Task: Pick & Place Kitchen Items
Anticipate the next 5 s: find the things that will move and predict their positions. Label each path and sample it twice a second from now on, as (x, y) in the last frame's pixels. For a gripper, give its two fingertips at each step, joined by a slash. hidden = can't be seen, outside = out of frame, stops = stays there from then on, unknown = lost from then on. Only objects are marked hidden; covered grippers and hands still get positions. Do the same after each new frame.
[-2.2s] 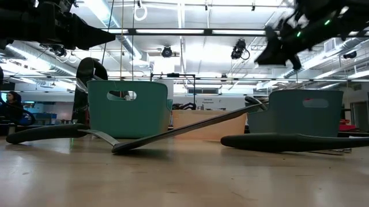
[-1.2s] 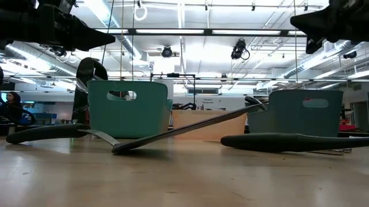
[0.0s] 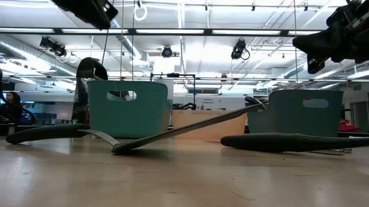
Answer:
black-handled metal spatula: (134, 136) (134, 136) (134, 136) (127, 133) (119, 81) (124, 18) (123, 45) (123, 72) (122, 89) (121, 98) (121, 101)
robot's left gripper: (107, 29)/(102, 26) (95, 98)/(59, 93) (87, 140)/(44, 146) (76, 150)/(59, 153) (86, 97)/(71, 97) (138, 1)/(134, 8) (120, 38)/(115, 43) (125, 64)/(118, 68) (126, 74)/(119, 77) (126, 82)/(120, 85) (128, 77)/(116, 83)
robot's right gripper: (293, 42)/(293, 43) (294, 48)/(294, 48) (293, 50)/(293, 50) stops

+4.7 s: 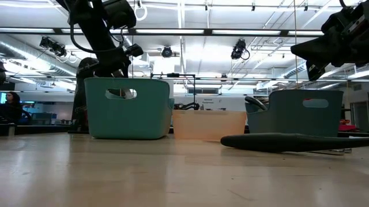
robot's left gripper: (127, 81)/(120, 85) (126, 67)/(116, 73) outside outside (100, 25)/(100, 25) (94, 39)/(94, 39) (94, 46)/(93, 46) stops
robot's right gripper: (291, 49)/(291, 50) (291, 49)/(291, 50) (291, 49)/(291, 50) (290, 49)/(290, 49) (290, 49)/(290, 49) (290, 49)/(290, 49) (290, 49)/(289, 49) (285, 52)/(285, 52) (265, 59)/(265, 60) (239, 110)/(239, 110) (241, 133)/(241, 133)

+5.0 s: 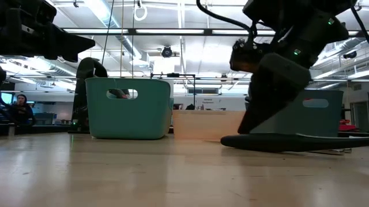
utensil with thick black handle: (303, 143) (301, 140) (301, 141) (301, 141) (301, 141) (297, 142) (278, 145) (265, 144) (261, 152) stops
robot's right gripper: (241, 133)/(241, 133) (242, 134)/(242, 135) (243, 97)/(242, 98) outside outside outside outside outside outside outside (259, 91)/(258, 95)

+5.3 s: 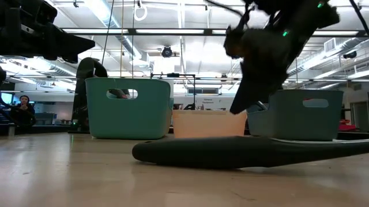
robot's right gripper: (232, 113)/(232, 114) (232, 124)/(232, 124) (255, 133)/(255, 133) (254, 148)/(254, 148) (250, 154)/(250, 154) (252, 152)/(252, 152) (269, 154)/(269, 154) (273, 155)/(273, 155) (277, 157)/(277, 157) (313, 168)/(313, 168) (268, 122)/(268, 122)

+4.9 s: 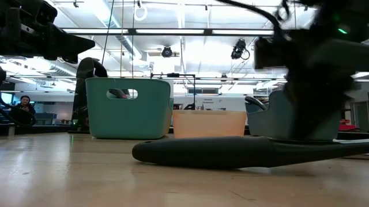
robot's left gripper: (93, 46)/(93, 45) (93, 46)/(93, 45) (93, 46)/(93, 45) (94, 46)/(93, 45) (93, 46)/(93, 45) (97, 34)/(97, 34) (137, 20)/(137, 19) (185, 54)/(185, 54) (202, 112)/(202, 112) (204, 112)/(204, 112) (200, 130)/(200, 130)
robot's right gripper: (290, 145)/(289, 145) (270, 123)/(270, 123) (258, 144)/(258, 144) (245, 144)/(245, 144) (241, 141)/(241, 141) (228, 116)/(228, 116) (256, 88)/(256, 88) (284, 89)/(280, 92) (310, 131)/(304, 131) stops

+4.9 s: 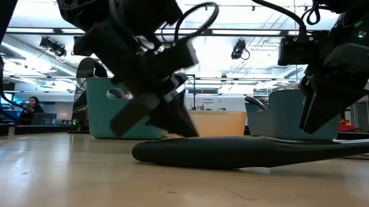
slim silver utensil: hidden hidden hidden hidden hidden hidden hidden hidden hidden (268, 138) (265, 129)
robot's left gripper: (197, 133)/(197, 133) (201, 143)/(201, 144) (204, 151)/(204, 151) (201, 155)/(201, 155) (201, 156)/(201, 156) (201, 156)/(201, 156) (202, 149)/(201, 151) (193, 121)/(193, 121) (192, 121)/(192, 122) (192, 121)/(192, 121) (163, 68)/(163, 69)
robot's right gripper: (308, 132)/(303, 131) (310, 133)/(305, 132) (323, 138)/(315, 136) (336, 146)/(326, 143) (343, 155)/(329, 154) (338, 160)/(331, 159) (340, 161)/(334, 160) (337, 156)/(331, 155) (334, 153)/(328, 151) (323, 144)/(318, 143) (306, 100)/(301, 102)

